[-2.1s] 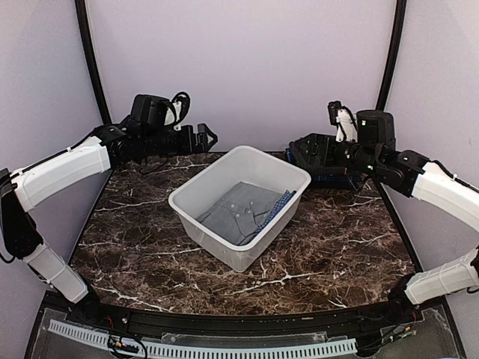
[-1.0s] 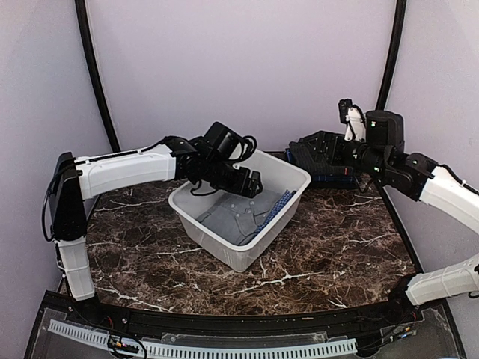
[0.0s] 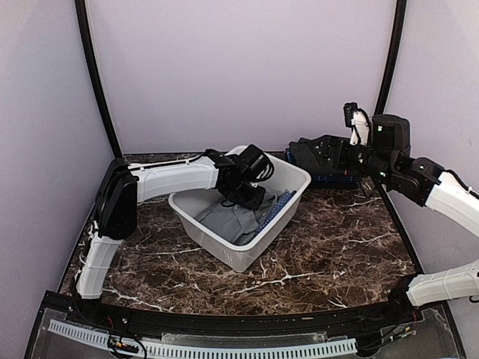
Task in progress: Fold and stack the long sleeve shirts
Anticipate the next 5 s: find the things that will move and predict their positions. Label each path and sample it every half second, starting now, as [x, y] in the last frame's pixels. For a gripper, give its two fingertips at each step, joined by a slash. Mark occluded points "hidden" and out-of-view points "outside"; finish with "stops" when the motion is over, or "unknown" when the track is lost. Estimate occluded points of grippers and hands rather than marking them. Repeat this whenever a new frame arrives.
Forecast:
grey long sleeve shirt: [238, 215] [247, 186] [206, 135] [144, 109] [97, 119] [115, 179] [140, 225] stops
white plastic bin: [239, 207] [239, 207] [239, 207] [239, 207] [239, 207] [239, 207] [255, 211] [297, 221] [320, 228] stops
blue checked shirt: [251, 217] [251, 217] [251, 217] [251, 217] [251, 217] [251, 217] [264, 222] [300, 235] [325, 238] stops
robot's left gripper: [252, 203]/[254, 203] [248, 141]/[250, 141] [187, 57]/[190, 56] [88, 5]/[91, 4] outside [141, 116]/[142, 116] [157, 171]/[177, 166] [189, 183]/[210, 180] [190, 183]/[211, 181] [161, 178]/[184, 173] [158, 178]/[181, 173]
robot's right gripper: [309, 144]/[335, 146] [307, 146]/[333, 147] [290, 147]/[315, 147] [269, 161]/[293, 160] [256, 168]/[280, 166] [230, 181]/[256, 176] [251, 217]/[277, 210] [311, 226]/[340, 225] [289, 181]/[320, 183] [183, 208]/[213, 203] [199, 217]/[229, 213]

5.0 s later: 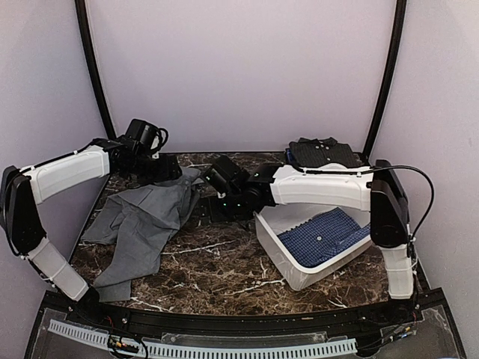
grey long sleeve shirt: [142, 228] [142, 228] [142, 228] [142, 228] [142, 228] [142, 228] [142, 228] [142, 228] [143, 227] [167, 227] [208, 216]
white plastic bin: [320, 228] [345, 223] [368, 217] [383, 218] [388, 217] stops
blue checked shirt: [325, 238] [343, 232] [361, 227] [376, 226] [383, 226] stops
robot's left gripper: [158, 178]/[181, 173] [161, 179]/[183, 174] [162, 179]/[184, 174] [162, 180]/[184, 175] [163, 181]/[185, 175] [163, 181]/[185, 176] [159, 185]/[181, 180] [159, 226]/[181, 222] [161, 227]/[179, 219] [198, 202]/[199, 201] [244, 137]/[245, 137]
robot's right gripper: [202, 217]/[233, 214] [249, 203]/[279, 205] [272, 201]/[300, 203] [286, 204]/[314, 205] [293, 206]/[321, 207] [294, 208]/[322, 209] [256, 186]/[284, 185] [242, 182]/[269, 179] [240, 184]/[266, 180] [244, 188]/[270, 185] [261, 172]/[287, 171]

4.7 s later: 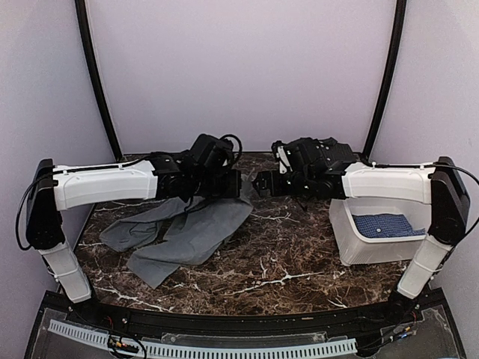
grey long sleeve shirt: [187, 227] [228, 206] [228, 220] [228, 224] stops
robot's left gripper: [238, 185]/[239, 185] [211, 113]/[211, 112] [183, 165]/[189, 163] [169, 181]/[188, 174] [173, 218]/[186, 210] [187, 229]/[197, 221] [193, 214]/[194, 214] [172, 174]/[174, 173] [175, 220]/[185, 211] [184, 228]/[193, 216] [194, 219]/[194, 218]
robot's right gripper: [254, 184]/[280, 182] [257, 161]/[284, 161] [251, 188]/[276, 185] [249, 201]/[273, 198] [243, 207]/[265, 203] [241, 211]/[262, 207] [244, 211]/[258, 208] [255, 196]/[255, 196] [249, 198]/[257, 196] [249, 201]/[259, 199] [245, 205]/[264, 201]

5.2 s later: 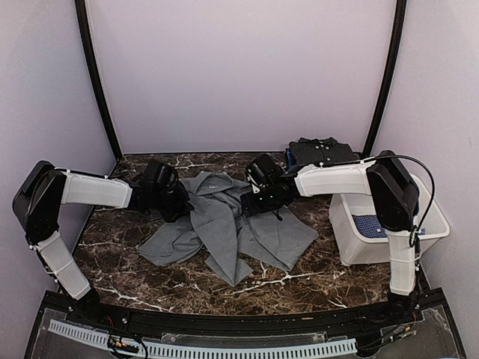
grey long sleeve shirt: [226, 225] [222, 222] [217, 206] [199, 125] [201, 143] [220, 202] [234, 235] [234, 235] [233, 235] [229, 236] [220, 235]
robot's left gripper: [192, 208]/[193, 208] [175, 175]/[176, 175] [148, 138]/[149, 138] [90, 54]/[90, 53] [71, 13]/[72, 13] [121, 182]/[136, 177] [135, 202]/[145, 196] [153, 230]/[163, 226] [160, 230]/[169, 228] [153, 225]/[153, 225] [134, 211]/[135, 211]
robot's right gripper: [243, 210]/[262, 205] [244, 212]/[256, 209] [265, 185]/[265, 185] [295, 80]/[295, 80] [298, 34]/[298, 34] [255, 185]/[272, 182] [232, 203]/[249, 197] [236, 219]/[252, 213] [243, 229]/[260, 222] [251, 236]/[268, 228] [252, 237]/[269, 230]

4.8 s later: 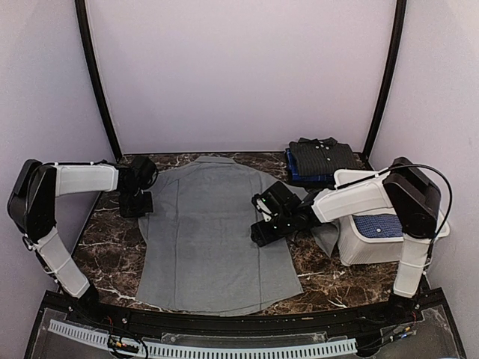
robot's left gripper: [139, 214]/[140, 214] [119, 206]/[119, 206] [107, 190]/[107, 189] [163, 174]/[163, 174] [195, 199]/[205, 197] [174, 195]/[192, 192] [169, 223]/[188, 223] [171, 224]/[188, 226] [183, 218]/[183, 218] [204, 189]/[204, 189] [207, 177]/[207, 177]
robot's right gripper: [253, 238]/[269, 231] [254, 233]/[271, 227] [257, 231]/[274, 226] [243, 220]/[260, 214] [238, 209]/[258, 204] [242, 163]/[270, 159] [245, 159]/[272, 152] [243, 165]/[270, 158] [245, 168]/[269, 160] [226, 190]/[248, 179] [215, 205]/[234, 191]

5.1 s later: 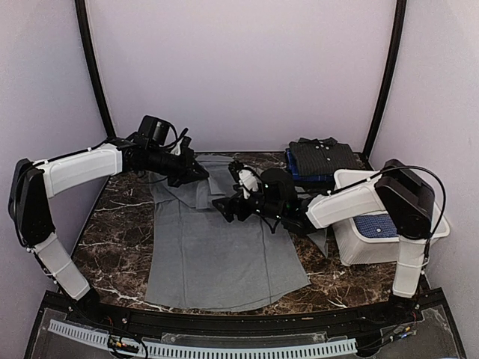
grey long sleeve shirt: [227, 233] [227, 232] [227, 232] [228, 232] [228, 233] [228, 233] [226, 234] [230, 226] [237, 222] [241, 222] [242, 224]
robot's left gripper: [207, 176]/[208, 175] [207, 173]/[207, 173] [185, 190]/[193, 183] [153, 273]/[161, 270] [139, 300]/[146, 298] [144, 301]/[150, 299] [138, 289]/[138, 289] [153, 273]/[154, 273] [191, 266]/[191, 266] [199, 279]/[200, 279] [203, 283]/[203, 283]
robot's right gripper: [213, 203]/[232, 188] [209, 182]/[211, 180] [226, 169]/[226, 169] [233, 180]/[233, 180] [234, 190]/[234, 190] [234, 190]/[234, 190] [233, 188]/[233, 188] [235, 148]/[235, 148] [257, 136]/[257, 136] [271, 136]/[271, 136] [273, 136]/[273, 136]

